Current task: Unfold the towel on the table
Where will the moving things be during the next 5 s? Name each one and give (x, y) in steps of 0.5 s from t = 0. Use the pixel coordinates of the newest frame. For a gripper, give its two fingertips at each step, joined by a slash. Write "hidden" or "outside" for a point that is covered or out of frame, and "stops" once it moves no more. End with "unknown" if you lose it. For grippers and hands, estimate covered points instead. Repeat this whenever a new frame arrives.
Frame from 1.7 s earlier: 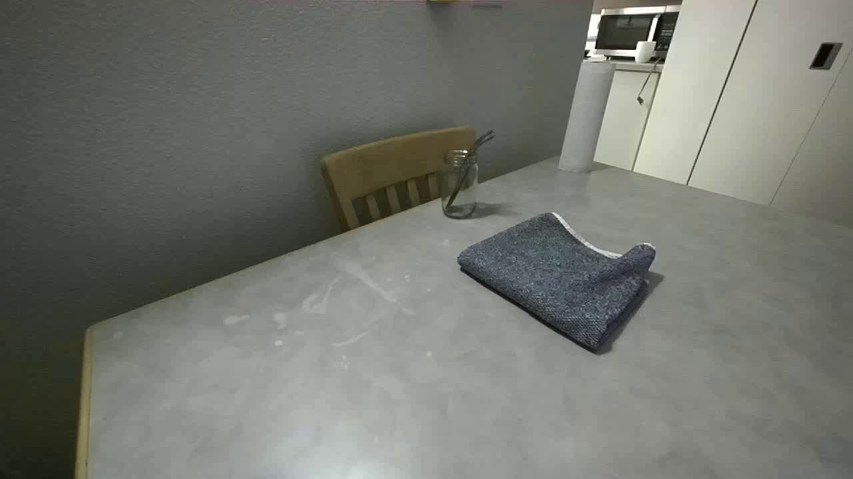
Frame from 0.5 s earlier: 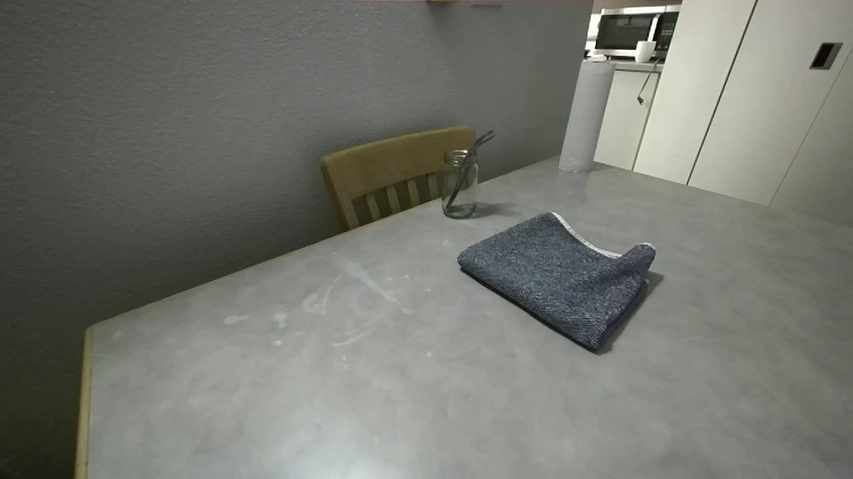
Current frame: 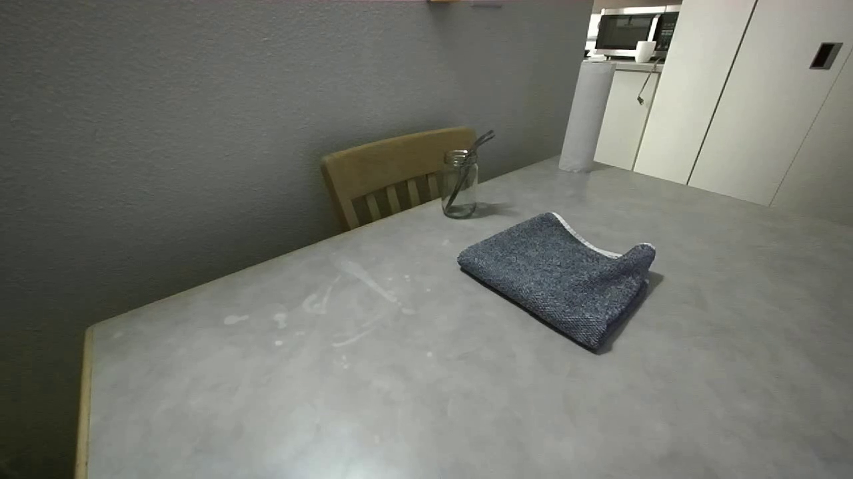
black robot gripper: outside outside outside outside outside outside outside (812, 126)/(850, 136) (778, 133)/(827, 141) (723, 161)/(736, 165) (706, 179)/(709, 186)

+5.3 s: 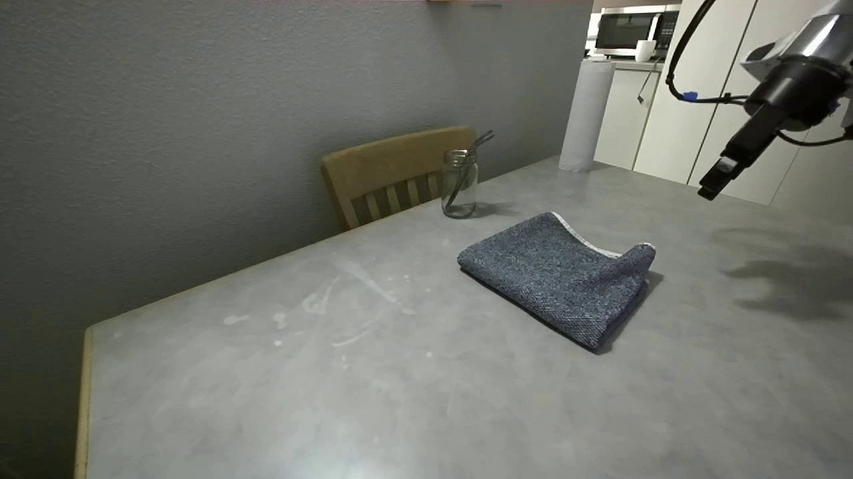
black robot gripper: (704, 186)/(705, 197) (685, 212)/(687, 223) (654, 223)/(658, 233) (631, 225)/(633, 234) (623, 228)/(626, 238) (605, 236)/(608, 245) (597, 237)/(600, 244) (589, 239)/(592, 244) (582, 237)/(587, 244) (581, 229)/(588, 243) (574, 230)/(584, 242)

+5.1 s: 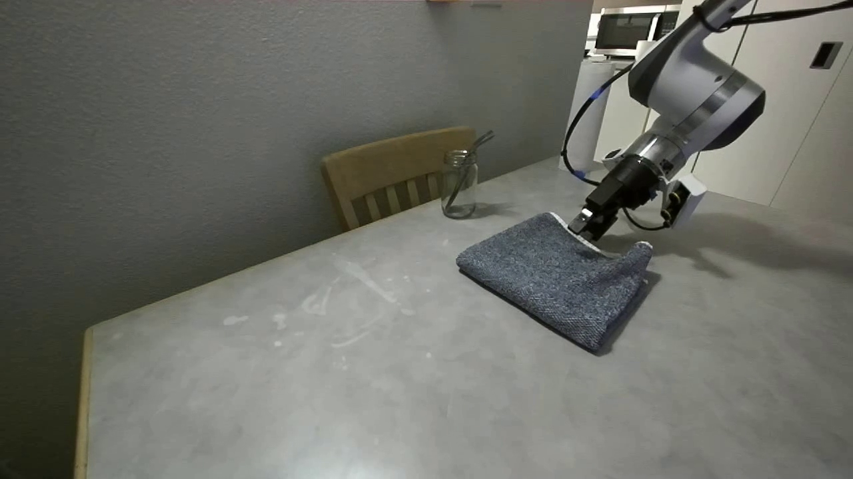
blue striped towel: (558, 278) (554, 278) (550, 277) (548, 274) (554, 259) (550, 262) (530, 279) (493, 297) (465, 315) (437, 332) (424, 341)
black robot gripper: (572, 230)/(582, 242) (565, 232)/(573, 239) (558, 233)/(563, 236) (553, 228)/(557, 228) (561, 197)/(565, 196) (528, 199)/(533, 195) (436, 233)/(444, 228) (370, 266)/(376, 262) (338, 281)/(363, 273) (308, 294)/(354, 281) (323, 289)/(373, 270)

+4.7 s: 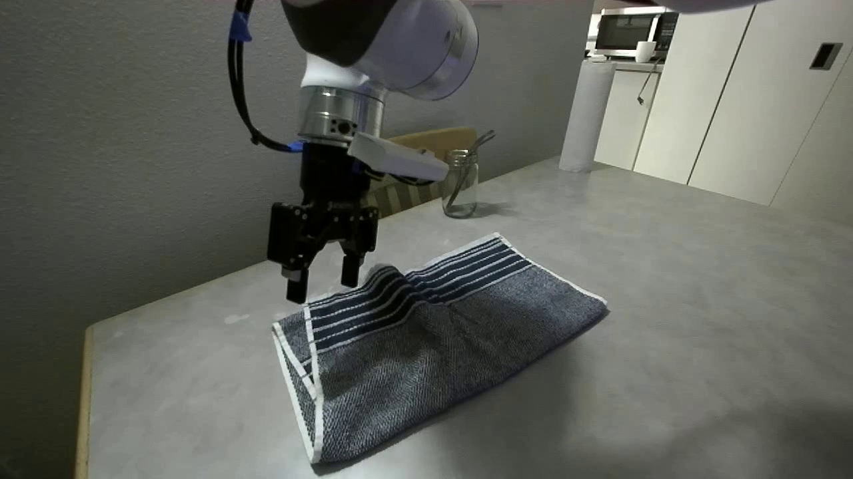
blue striped towel: (424, 341) (424, 341) (424, 341) (424, 341) (426, 340) (424, 338) (424, 338) (439, 328) (458, 316) (470, 306) (477, 301)
black robot gripper: (295, 301)/(349, 285) (349, 280)/(395, 259) (425, 281)/(460, 252) (457, 276)/(475, 263) (476, 275)/(483, 270) (477, 274)/(481, 270) (476, 272)/(480, 268) (487, 266)/(491, 262) (499, 258)/(503, 254) (501, 248)/(505, 245) (481, 224)/(493, 214)

